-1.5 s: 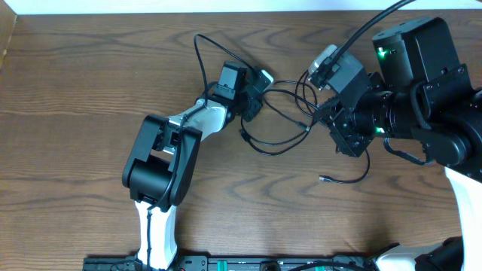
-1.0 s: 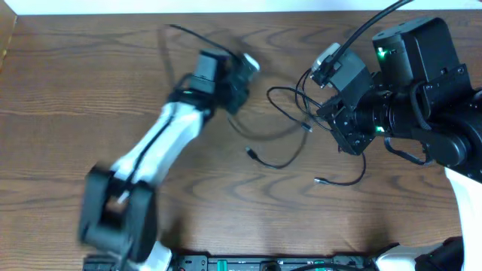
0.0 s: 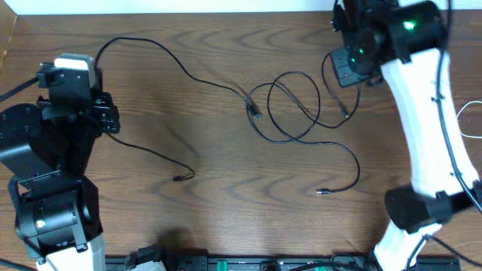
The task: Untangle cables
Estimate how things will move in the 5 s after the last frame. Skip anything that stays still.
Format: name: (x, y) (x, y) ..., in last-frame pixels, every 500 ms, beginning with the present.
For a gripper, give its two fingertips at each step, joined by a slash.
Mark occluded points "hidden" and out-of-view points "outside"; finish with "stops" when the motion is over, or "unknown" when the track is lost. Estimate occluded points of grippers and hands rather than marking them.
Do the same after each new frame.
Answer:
short black cable: (158, 96) (131, 96) (103, 96) (128, 101) (140, 104) (147, 105) (153, 107) stops
long black cable: (307, 119) (305, 122) (302, 125) (300, 128) stops
robot's left gripper: (98, 71)/(100, 71) (171, 84)/(172, 86) (50, 58)/(52, 58) (115, 55)/(117, 55) (122, 63)/(124, 63) (123, 64)/(124, 64) stops
robot's right gripper: (352, 72)/(352, 72) (316, 97)/(316, 97) (313, 97)/(313, 97) (293, 122)/(301, 115) (297, 157)/(318, 139) (291, 153)/(310, 134) (294, 156)/(307, 130) (285, 176)/(288, 149) (276, 162)/(283, 136) stops

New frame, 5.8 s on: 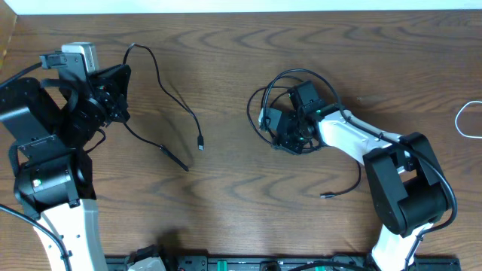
long black cable: (298, 125) (289, 128) (299, 124) (312, 113) (366, 115) (404, 119) (414, 117) stops
robot's left gripper: (125, 68)/(127, 68) (125, 68)/(127, 68) (125, 68)/(127, 68) (126, 69)/(127, 69) (127, 71)/(128, 71) (128, 74)/(130, 74) (129, 76)/(131, 76) (131, 79)/(132, 79) stops
robot's right gripper: (275, 151)/(280, 138) (270, 157)/(270, 157) (278, 156)/(278, 156) (319, 76)/(319, 76) (471, 42)/(471, 42) outside outside (404, 77)/(437, 91) (364, 108)/(396, 102) (359, 123)/(376, 119) (368, 117)/(368, 117)

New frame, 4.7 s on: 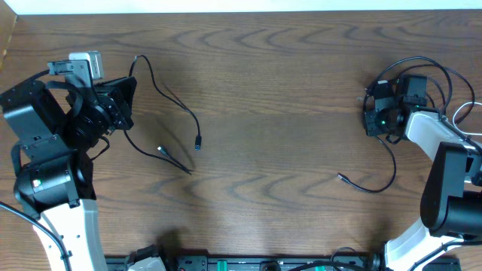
long black cable: (414, 114) (416, 113) (416, 113) (416, 113) (427, 112) (436, 123) (440, 129) (440, 129) (441, 131) stops
white cable: (468, 119) (468, 119) (468, 119) (468, 119) hidden (471, 134) stops
robot's right gripper: (365, 120)/(371, 119) (368, 117)/(368, 117) (365, 119)/(373, 118) (370, 117)/(370, 117) (443, 74)/(443, 74) outside outside outside outside outside (428, 97)/(448, 130)

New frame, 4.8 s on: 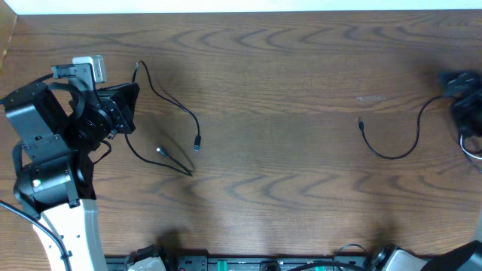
short black cable: (156, 118) (156, 119) (156, 119) (156, 119) (156, 119) (156, 119) (156, 119) (136, 147) (119, 159) stops
long black cable: (444, 132) (444, 132) (444, 132) (443, 131) (446, 129) (447, 128) (447, 128) (447, 128) (447, 128) (449, 128) (465, 120)
robot's right gripper: (438, 77)/(451, 108) (418, 129)/(434, 161) (406, 141)/(416, 163) (396, 144)/(402, 155) (405, 149)/(405, 149) outside (407, 109)/(425, 127) (388, 112)/(415, 117) (365, 123)/(380, 123) (384, 128)/(384, 128) (449, 81)/(449, 81)

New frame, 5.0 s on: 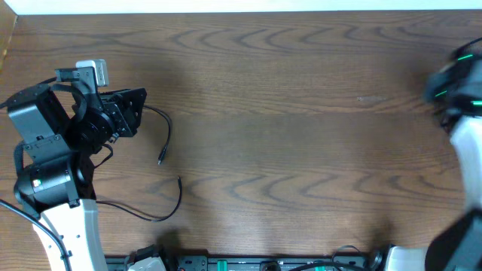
long black cable: (465, 120) (462, 124) (459, 127) (459, 129) (460, 124) (461, 117) (462, 111) (462, 111) (462, 111) (463, 110) (465, 109)
robot's left gripper: (132, 92)/(143, 91) (132, 93)/(143, 92) (132, 93)/(144, 93) (134, 95)/(142, 95) (134, 98)/(141, 97) (134, 98)/(142, 97) (136, 104)/(144, 103) (137, 105)/(144, 104) (138, 106)/(145, 105) stops
robot's right gripper: (449, 81)/(449, 81) outside outside (426, 105)/(426, 105) (418, 122)/(418, 122) (466, 148)/(466, 148) outside outside (412, 101)/(418, 108) (412, 109)/(426, 114) (466, 133)/(479, 141)

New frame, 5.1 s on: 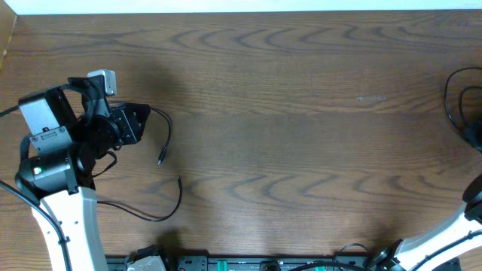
robot's left gripper: (140, 109)/(147, 108) (140, 109)/(147, 108) (140, 109)/(147, 108) (140, 110)/(148, 108) (118, 117)/(123, 116) (88, 136)/(108, 128) (70, 164)/(88, 151) (59, 165)/(74, 153) (37, 171)/(53, 160) (55, 162)/(68, 154) (57, 152)/(67, 145)
robot's right gripper: (477, 140)/outside (469, 131)/(480, 145) (459, 106)/(470, 129) (430, 77)/(455, 94) (318, 102)/(350, 93) (289, 130)/(319, 113) (291, 138)/(321, 121) (294, 151)/(323, 135) stops

